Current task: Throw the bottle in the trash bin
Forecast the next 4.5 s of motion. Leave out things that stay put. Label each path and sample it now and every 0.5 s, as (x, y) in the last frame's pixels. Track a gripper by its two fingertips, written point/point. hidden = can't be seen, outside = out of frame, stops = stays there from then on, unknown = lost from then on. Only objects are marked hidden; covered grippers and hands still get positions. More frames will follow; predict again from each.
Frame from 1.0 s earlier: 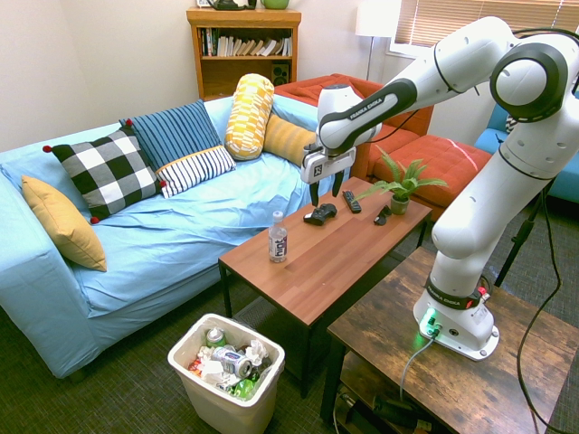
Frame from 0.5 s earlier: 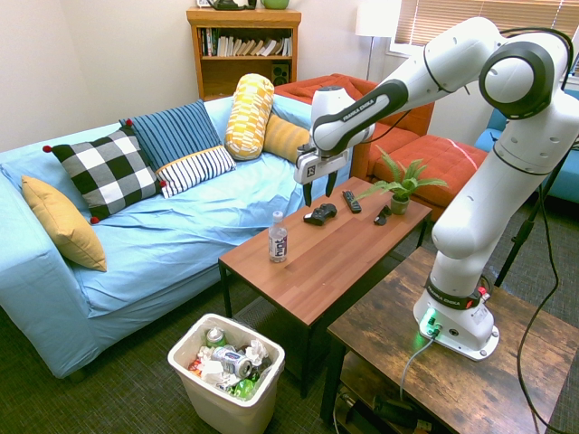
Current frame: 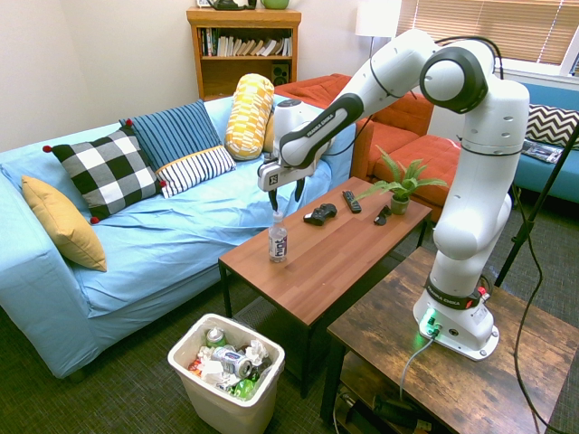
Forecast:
clear plastic water bottle: (278, 239) (278, 239) (279, 238) (281, 237) (282, 235) (258, 242) (229, 281) (214, 325) (208, 340) (203, 342)
robot gripper: (276, 211)/(297, 201) (271, 226)/(291, 217) (272, 228)/(290, 220) (274, 226)/(289, 220) (275, 224)/(286, 219) (253, 233)/(263, 226) (223, 273)/(233, 264) (207, 318)/(216, 308) (201, 334)/(210, 323) (196, 335)/(206, 324)

